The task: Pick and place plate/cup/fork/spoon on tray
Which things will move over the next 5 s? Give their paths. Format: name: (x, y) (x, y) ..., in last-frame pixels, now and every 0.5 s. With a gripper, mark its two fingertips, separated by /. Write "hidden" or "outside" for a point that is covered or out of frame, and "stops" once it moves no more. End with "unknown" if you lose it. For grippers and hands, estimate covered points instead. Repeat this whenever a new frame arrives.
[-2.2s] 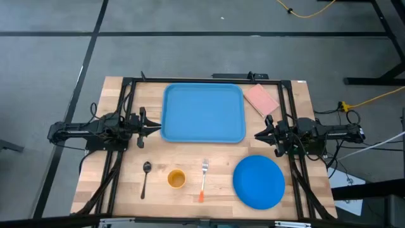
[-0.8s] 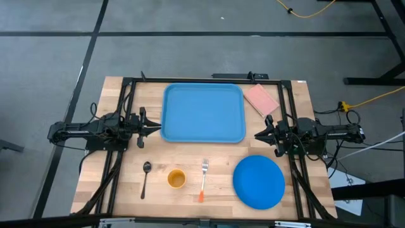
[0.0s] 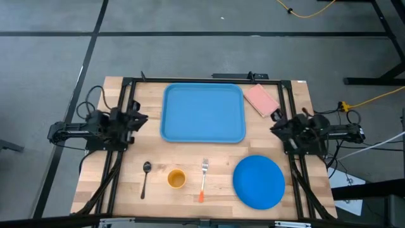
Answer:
robot's left gripper: (147, 117)/(147, 119) (161, 122)/(160, 125) (182, 127)/(181, 130) stops
robot's right gripper: (273, 132)/(272, 129) (261, 132)/(260, 129) (258, 136)/(257, 134) (258, 141)/(258, 139) (257, 144)/(258, 142) (253, 147)/(253, 145) (252, 150)/(253, 148) (254, 155)/(254, 151) (255, 159)/(254, 155) stops

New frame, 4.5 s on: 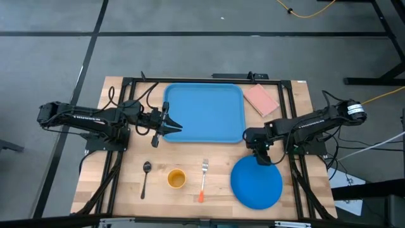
round blue plate: (256, 182) (256, 183) (256, 184) (256, 185) (248, 185) (231, 158) (219, 125) (211, 106) (209, 111) (212, 114) (215, 116)
robot's right gripper: (254, 157)/(253, 153) (254, 159)/(254, 155) (255, 161)/(254, 158) (253, 161)/(252, 158) (248, 162)/(248, 162) (234, 140)/(234, 140) (232, 86)/(232, 86) (223, 92)/(223, 92) (220, 93)/(221, 93) (224, 94)/(226, 91) (222, 97)/(224, 94)

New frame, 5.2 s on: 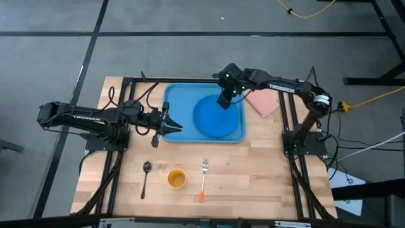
robot's left gripper: (183, 127)/(182, 130) (183, 127)/(182, 130) (183, 127)/(182, 130) (183, 127)/(182, 130) (183, 127)/(182, 130) (183, 128)/(182, 130) (182, 128)/(182, 130) (183, 124)/(183, 127) (183, 124)/(183, 127) (181, 142)/(181, 144) (177, 151)/(177, 153)
robot's right gripper: (219, 99)/(221, 95) (214, 122)/(215, 118) (229, 136)/(230, 132) (261, 132)/(263, 127) (257, 150)/(257, 145) (247, 155)/(246, 149) (248, 148)/(247, 143) (250, 154)/(249, 148) (253, 153)/(252, 148) stops

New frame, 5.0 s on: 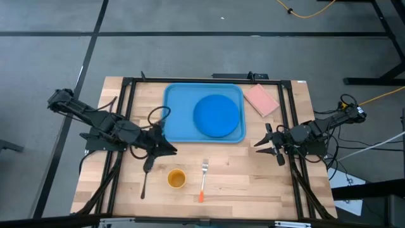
yellow cup: (177, 179) (177, 179) (177, 179) (177, 179) (177, 179) (175, 178) (176, 177) (187, 156) (188, 104) (181, 97) (177, 93)
robot's left gripper: (177, 151)/(177, 153) (179, 152)/(179, 157) (178, 163)/(179, 166) (175, 167)/(176, 171) (173, 165)/(174, 169) (173, 169)/(174, 172) (174, 170)/(175, 172) (189, 148)/(189, 148) (185, 98)/(185, 98) (177, 90)/(177, 90) (175, 90)/(175, 90)

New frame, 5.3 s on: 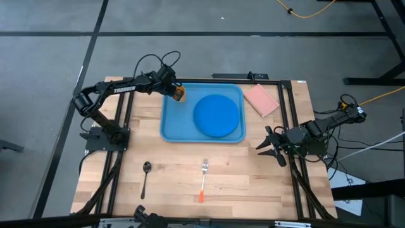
robot's left gripper: (174, 90)/(176, 91) (175, 86)/(177, 88) (174, 82)/(176, 83) (174, 123)/(174, 125) (153, 158)/(155, 160) (146, 170)/(149, 172) (148, 181)/(151, 182) (146, 177)/(149, 178) stops

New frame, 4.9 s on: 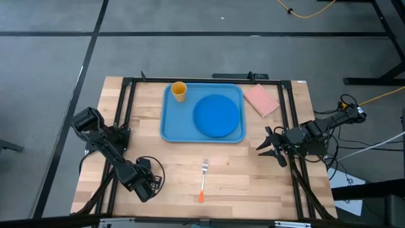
dark metal spoon: hidden (146, 178) (157, 166) (171, 144) (176, 128) (173, 121) stops
robot's left gripper: (144, 178)/(147, 179) (145, 179)/(145, 179) (159, 167)/(159, 167) (172, 146)/(172, 146) (177, 124)/(177, 124) (172, 120)/(172, 120) (171, 119)/(173, 120) (180, 130)/(182, 130) (172, 153)/(173, 154) (172, 138)/(172, 140) (167, 126)/(167, 128)

